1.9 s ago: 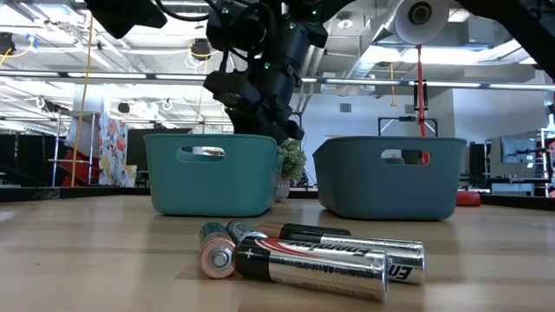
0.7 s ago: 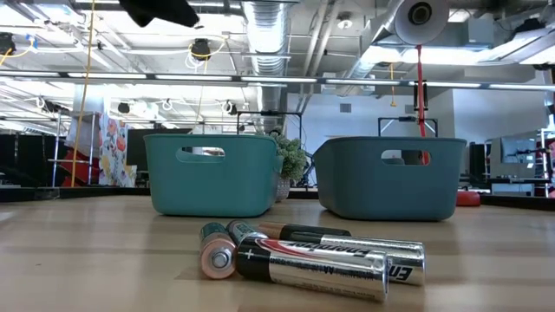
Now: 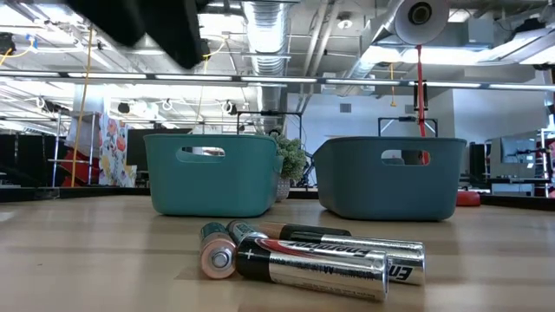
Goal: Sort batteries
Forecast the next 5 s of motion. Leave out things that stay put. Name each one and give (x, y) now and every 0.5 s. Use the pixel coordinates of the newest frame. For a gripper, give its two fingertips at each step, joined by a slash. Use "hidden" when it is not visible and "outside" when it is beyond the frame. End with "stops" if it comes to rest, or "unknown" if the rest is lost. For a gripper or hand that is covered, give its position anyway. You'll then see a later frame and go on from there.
copper and black Duracell battery: (216, 250) (216, 250) (216, 250) (216, 250) (215, 249) (216, 249) (219, 249) (221, 249) (214, 249) (191, 248) (180, 248)
copper and black Duracell battery: (304, 235) (304, 235) (304, 235) (306, 235) (316, 234) (324, 233) (331, 232) (337, 232) (342, 231) stops
silver Energizer battery: (249, 238) (249, 238) (249, 238) (251, 238) (259, 237) (264, 237) stops
robot's left gripper: (197, 55)/(151, 35) (223, 156)/(166, 167) (207, 177)/(132, 188) (211, 202)/(142, 216) (213, 214)/(144, 229) (231, 204)/(167, 221) (227, 207)/(158, 223) (242, 200)/(173, 216) (233, 222)/(165, 235) (193, 236)/(138, 245) (118, 310)/outside

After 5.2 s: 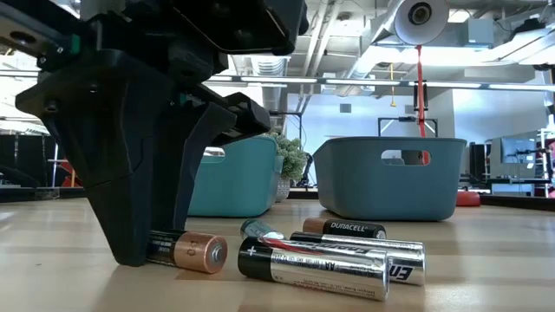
copper and black Duracell battery: (181, 249) (221, 124) (357, 85) hidden hidden hidden hidden hidden hidden hidden hidden
robot's left gripper: (107, 296)/(89, 301) (185, 127)/(178, 124) (335, 89)/(335, 86) (354, 151)/(353, 151) (357, 174)/(359, 174) (357, 174)/(360, 173) (357, 164)/(360, 164) (342, 82)/(346, 76) (294, 82)/(298, 71) (128, 43)/(121, 19) (67, 37)/(52, 15)
robot's right gripper: outside outside outside (453, 116)/(470, 131) (424, 123)/(443, 137) (417, 125)/(436, 138) (421, 125)/(440, 138) (521, 107)/(539, 126) outside (548, 202)/(533, 209) (354, 166)/(364, 178)

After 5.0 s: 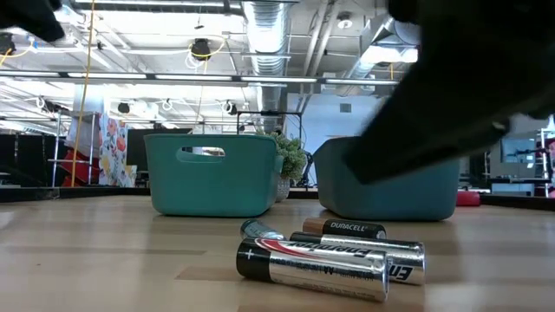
copper and black Duracell battery: (344, 231) (344, 231) (370, 230) (396, 230) (409, 221) (418, 181) (427, 141) (374, 68) hidden hidden hidden
robot's left gripper: (67, 37)/(52, 15) outside (60, 38)/(51, 23) (61, 38)/(52, 24) (60, 36)/(52, 20) (60, 35)/(52, 20) (62, 35)/(51, 20) (70, 38)/(61, 25) (90, 55)/(85, 44) (98, 62)/(93, 52) (115, 74)/(109, 62)
robot's right gripper: (354, 166)/(364, 178) (328, 211)/(340, 213) (360, 242)/(366, 236) (373, 249)/(375, 240) (410, 248)/(408, 240) (449, 263)/(446, 260) (438, 154)/(437, 155) (372, 36)/(372, 36) (365, 157)/(365, 157) (373, 193)/(380, 193) (374, 157)/(385, 161)

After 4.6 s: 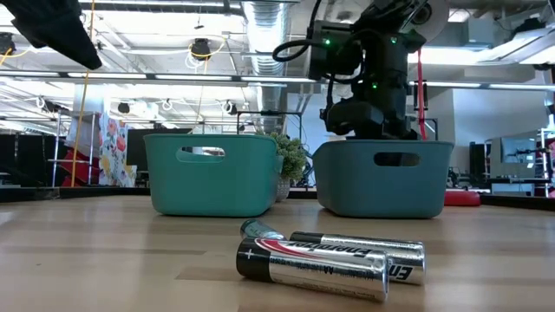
silver Energizer battery: (264, 237) (264, 237) (264, 237) (264, 237) (264, 237) (254, 238) (238, 228) (235, 150) (259, 30) hidden hidden
robot's left gripper: (101, 62)/(96, 53) (126, 80)/(120, 69) (198, 49)/(169, 41) (276, 109)/(237, 112) (272, 158)/(224, 166) (267, 237)/(217, 249) (220, 275)/(207, 278) (240, 140)/(232, 140) (262, 49)/(261, 46) (229, 171)/(229, 171) (213, 188)/(217, 189)
robot's right gripper: (373, 192)/(381, 193) (372, 129)/(383, 136) (435, 4)/(441, 27) (532, 13)/(535, 39) outside outside outside outside outside outside outside

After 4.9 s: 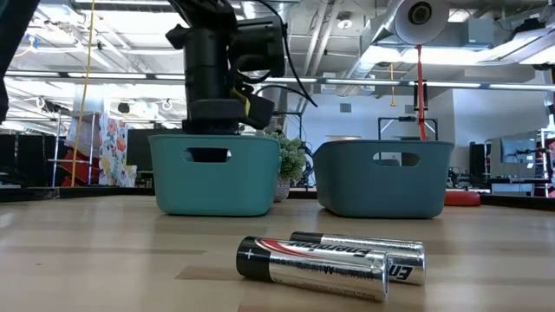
silver Energizer battery: (358, 257) (358, 257) (358, 257) (358, 257) (358, 256) (360, 256) (361, 255) (361, 254) (355, 249) (332, 243) (321, 136)
robot's left gripper: (215, 189)/(217, 190) (216, 147)/(221, 140) (189, 26)/(193, 5) (101, 73)/(104, 51) (85, 84)/(86, 62) (86, 84)/(87, 63) (85, 84)/(87, 63) (87, 83)/(89, 63) (88, 83)/(90, 62) (90, 82)/(92, 62) (92, 81)/(89, 63)
robot's right gripper: outside outside/(503, 36) (485, 169)/(479, 189) (346, 189)/(356, 201) (355, 225)/(358, 230) (350, 219)/(355, 229) (354, 222)/(357, 230) (389, 252)/(385, 251) (383, 257)/(371, 248) (361, 274)/(360, 273) (350, 143)/(350, 143)

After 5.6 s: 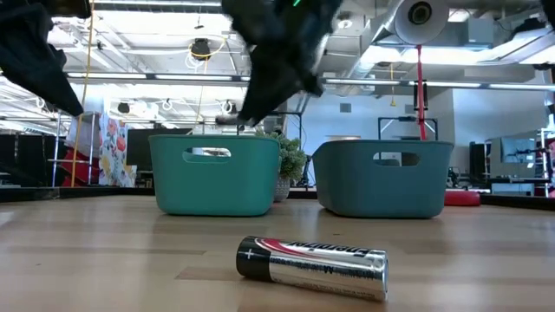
silver Energizer battery: (312, 268) (312, 268) (312, 268) (312, 268) (312, 268) (312, 268) (312, 268) (317, 262) (319, 259) stops
robot's left gripper: (85, 109)/(80, 97) (85, 110)/(78, 99) (86, 109)/(78, 100) (114, 72)/(89, 56) (186, 88)/(146, 73) (314, 139)/(277, 125) (335, 249)/(313, 283) (293, 288)/(287, 294) (292, 293)/(287, 298) (305, 283)/(302, 286) (304, 222)/(302, 223)
robot's right gripper: (249, 117)/(250, 118) (240, 186)/(243, 186) (236, 181)/(248, 183) (284, 52)/(292, 59) outside/(406, 3) outside (511, 1)/(495, 27) (503, 53)/(489, 71) (487, 76)/(473, 91) (461, 85)/(449, 98) (466, 101)/(455, 115)

